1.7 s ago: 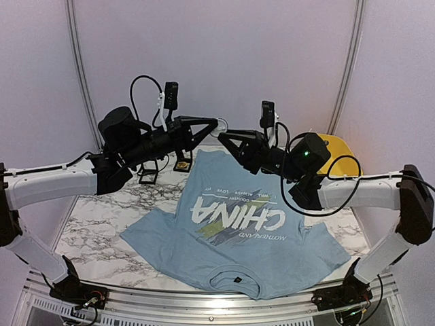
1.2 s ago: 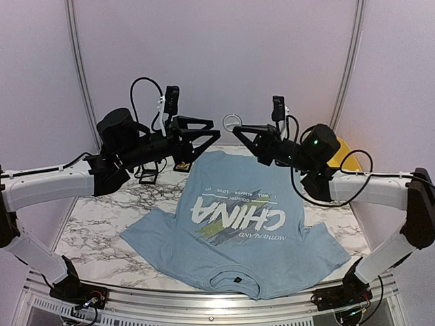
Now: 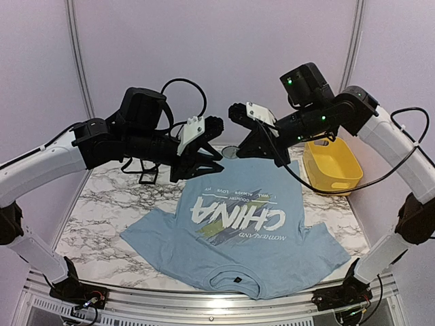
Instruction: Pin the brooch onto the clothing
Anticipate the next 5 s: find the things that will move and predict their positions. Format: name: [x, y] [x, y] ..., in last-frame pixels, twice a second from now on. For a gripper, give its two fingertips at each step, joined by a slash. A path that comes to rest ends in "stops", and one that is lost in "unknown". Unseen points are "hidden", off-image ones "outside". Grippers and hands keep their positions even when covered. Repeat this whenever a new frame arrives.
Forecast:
round blue-patterned brooch: [230, 152] [231, 156] [231, 158] [232, 157] [233, 151] [234, 138] [233, 136] [229, 132] [229, 136] [233, 145] [233, 145]
robot's left gripper: [221, 159]/[222, 169] [223, 160]/[224, 170] [225, 162]/[226, 167] [226, 161]/[226, 161] [228, 157]/[228, 157] [230, 143]/[230, 143] [230, 144]/[230, 144] [225, 138]/[225, 138] [227, 148]/[227, 148] stops
robot's right gripper: [238, 155]/[238, 155] [238, 160]/[238, 160] [238, 160]/[238, 160] [238, 161]/[238, 161] [253, 164]/[254, 136] [237, 151]/[236, 139] [234, 141]/[234, 141] [225, 133]/[225, 133] [220, 150]/[219, 139] [240, 170]/[236, 148] [237, 148]/[237, 147]

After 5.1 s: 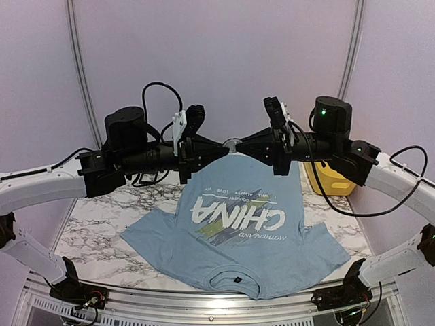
round blue-patterned brooch: [232, 145] [229, 172] [220, 199] hidden hidden hidden hidden [190, 241] [190, 240] [190, 243] [190, 245]
robot's left gripper: [228, 150]/[228, 150] [185, 153]/[201, 163] [172, 226]/[183, 239] [180, 234]/[189, 246] [184, 245]/[184, 245] [186, 244]/[186, 244] [185, 241]/[185, 241] [183, 242]/[183, 242] [179, 236]/[185, 247] [180, 235]/[184, 245] [185, 242]/[187, 249]
robot's right gripper: [236, 148]/[236, 148] [247, 178]/[247, 178] [221, 205]/[221, 205] [211, 220]/[211, 220] [205, 230]/[205, 230] [199, 236]/[199, 236] [196, 237]/[196, 237] [194, 243]/[194, 243] [195, 243]/[195, 243] [194, 245]/[194, 245] [195, 248]/[195, 248]

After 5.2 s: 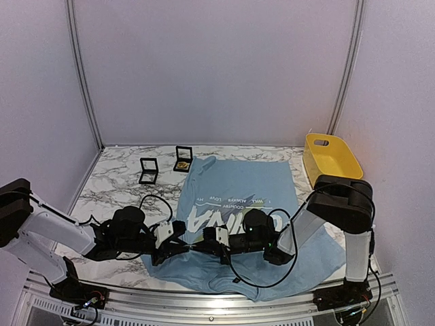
round blue-patterned brooch: [191, 246] [192, 247] [192, 245] [192, 245] [192, 246] [192, 246] [191, 245] [189, 243] [189, 239] stops
robot's left gripper: [187, 246]/[188, 250] [188, 250]/[188, 250] [188, 247]/[188, 247] [189, 249]/[189, 249] [189, 249]/[189, 249] [189, 249]/[189, 249] [189, 249]/[189, 249] [186, 248]/[186, 248] [185, 243]/[185, 243] [188, 241]/[188, 241] [184, 241]/[184, 241]
robot's right gripper: [194, 248]/[194, 248] [195, 250]/[195, 243] [201, 252]/[201, 245] [200, 250]/[200, 250] [204, 245]/[203, 225] [196, 256]/[194, 247] [193, 251]/[193, 250] [189, 248]/[189, 248] [189, 241]/[189, 241] [192, 239]/[193, 238] [208, 236]/[211, 216]

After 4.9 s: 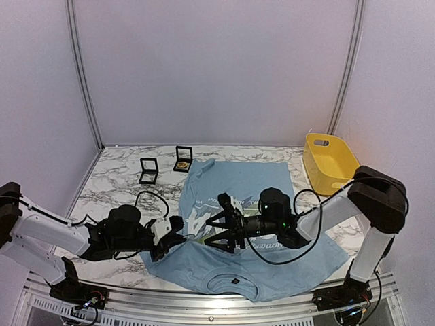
round blue-patterned brooch: [188, 237] hidden [191, 263] [191, 263] [194, 254] [194, 251] [196, 250] [200, 247] stops
light blue printed T-shirt: [241, 231] [239, 232] [239, 232] [239, 232] [239, 228] [239, 227] [239, 226] [241, 222] stops
robot's left gripper: [185, 240]/[185, 240] [184, 249]/[186, 268] [183, 233]/[192, 263] [162, 229]/[167, 232] [138, 231]/[143, 232] [177, 191]/[187, 194] [198, 182]/[204, 185] [202, 176]/[209, 180] [183, 162]/[196, 165] [175, 158]/[191, 160] [175, 162]/[189, 164]
robot's right gripper: [205, 242]/[207, 224] [216, 236]/[223, 213] [230, 224]/[247, 207] [285, 224]/[285, 224] [295, 217]/[296, 217] [267, 196]/[272, 195] [274, 188]/[276, 188] [277, 180]/[280, 180] [276, 165]/[284, 165] [273, 163]/[284, 163] [272, 170]/[283, 169]

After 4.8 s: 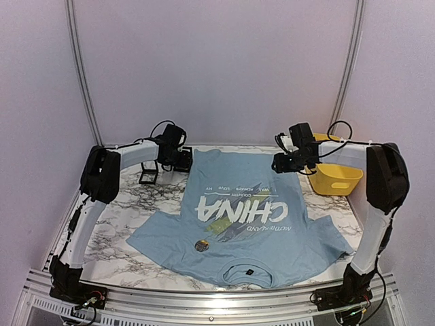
round gold brooch with white back: hidden hidden hidden hidden hidden hidden [184, 165] [206, 163] [218, 163] [226, 160] [236, 155]
robot's left gripper: [175, 161]/[190, 163] [176, 165]/[187, 166] [176, 165]/[184, 166] [174, 166]/[182, 167] [174, 164]/[182, 166] [172, 168]/[180, 168] [171, 157]/[179, 158] [211, 164]/[216, 172] [219, 159]/[223, 170] [219, 162]/[223, 174] [214, 154]/[225, 179]
robot's right gripper: [273, 167]/[283, 166] [273, 171]/[283, 170] [272, 172]/[282, 171] [271, 171]/[282, 170] [270, 171]/[280, 170] [267, 171]/[278, 170] [265, 170]/[275, 168] [249, 156]/[257, 156] [227, 168]/[229, 167] [222, 167]/[223, 167] [226, 164]/[226, 164]

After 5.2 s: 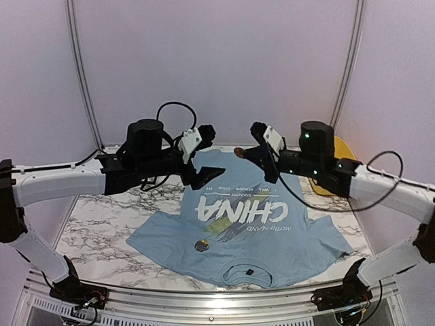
round gold brooch with white back: [240, 153] [242, 149] [244, 145] [243, 140] [243, 136] [243, 133] [242, 131] [241, 132] [241, 132] [238, 135] [231, 142]
robot's left gripper: [211, 145]/[224, 171] [215, 127]/[223, 138] [226, 139]/[232, 148] [233, 135]/[236, 139] [235, 134]/[238, 139] [234, 139]/[239, 147] [234, 137]/[239, 142] [239, 138]/[241, 141] [238, 134]/[238, 135] [234, 137]/[234, 138] [228, 146]/[228, 146]
robot's right gripper: [244, 155]/[244, 155] [254, 148]/[254, 148] [247, 148]/[247, 148] [245, 143]/[245, 143] [246, 141]/[246, 141] [246, 135]/[246, 135] [246, 135]/[246, 135] [244, 137]/[244, 137] [243, 138]/[243, 138] [241, 147]/[247, 133] [251, 103]/[254, 84]

